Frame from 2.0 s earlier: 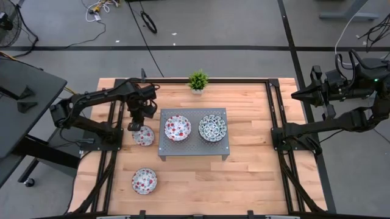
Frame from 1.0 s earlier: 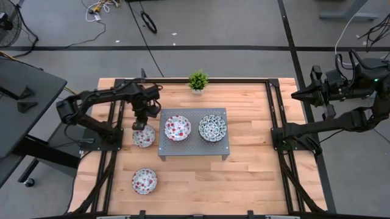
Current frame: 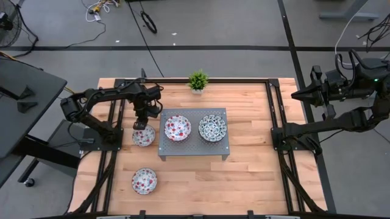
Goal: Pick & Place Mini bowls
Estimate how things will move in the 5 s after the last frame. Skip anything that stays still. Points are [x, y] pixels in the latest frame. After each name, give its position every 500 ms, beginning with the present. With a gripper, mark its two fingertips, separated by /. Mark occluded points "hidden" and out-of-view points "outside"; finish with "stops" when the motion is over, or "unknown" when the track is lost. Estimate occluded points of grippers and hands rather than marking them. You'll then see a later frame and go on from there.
red floral mini bowl: [144, 136] [144, 136] [143, 137] [142, 137] [140, 137] [138, 136] [141, 131] [146, 125] [154, 117] [163, 115] [174, 118]
robot's left gripper: [147, 123]/[146, 126] [148, 122]/[147, 127] [146, 125]/[145, 129] [145, 128]/[145, 128] [143, 129]/[143, 129] [142, 127]/[142, 127] [142, 121]/[142, 121] [147, 116]/[147, 116] [153, 106]/[153, 106] [159, 108]/[159, 108] [171, 110]/[172, 110]

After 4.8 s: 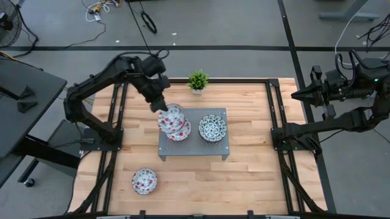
red floral mini bowl: [171, 118] [178, 119] [177, 122] [177, 125] stops
robot's left gripper: [167, 110]/[167, 110] [171, 113]/[171, 113] [172, 117]/[172, 117] [170, 118]/[171, 118] [172, 118]/[172, 118] [171, 117]/[173, 119] [171, 118]/[174, 122] [171, 119]/[174, 122] [171, 118]/[173, 122] stops

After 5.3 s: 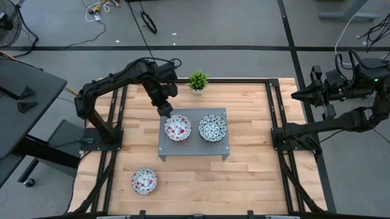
robot's left gripper: [168, 113]/[170, 117] [178, 107]/[177, 109] [183, 110]/[183, 110] [181, 114]/[181, 115] [176, 117]/[176, 117] [175, 116]/[175, 116] [173, 117]/[173, 118] [172, 117]/[172, 117] [172, 118]/[172, 118] [167, 131]/[167, 131] [160, 151]/[160, 151]

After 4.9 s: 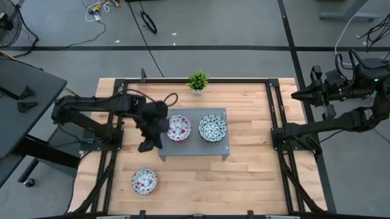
robot's left gripper: [162, 148]/[162, 148] [154, 158]/[154, 158] [142, 166]/[141, 167] [137, 166]/[136, 172] [139, 167]/[139, 174] [140, 168]/[140, 174] [141, 169]/[142, 174] [142, 171]/[142, 174] [142, 172]/[142, 173] [142, 173]/[142, 174] [140, 175]/[140, 176]

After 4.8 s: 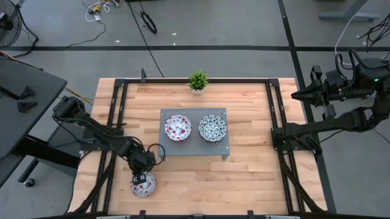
red floral mini bowl: [143, 184] [140, 187] [145, 188] [151, 187] [160, 174] [168, 148] [172, 126] [175, 121] [176, 122] [176, 124] [177, 126]
robot's left gripper: [141, 174]/[141, 175] [139, 177]/[139, 178] [143, 178]/[143, 179] [151, 177]/[151, 178] [158, 166]/[157, 167] [163, 140]/[163, 140] [166, 119]/[166, 119] [170, 114]/[170, 114] [166, 118]/[166, 118] [168, 119]/[168, 120] [170, 120]/[170, 121]

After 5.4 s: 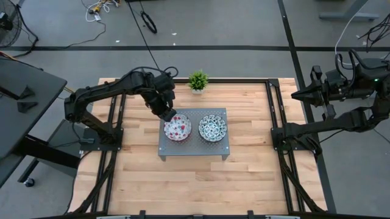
robot's left gripper: [169, 121]/[170, 122] [170, 120]/[172, 122] [170, 120]/[173, 122] [171, 115]/[173, 118] [173, 108]/[174, 112] [177, 107]/[177, 109] [180, 108]/[180, 109] [177, 110]/[177, 110] [176, 112]/[176, 112] [176, 112]/[176, 112] [178, 115]/[178, 115]

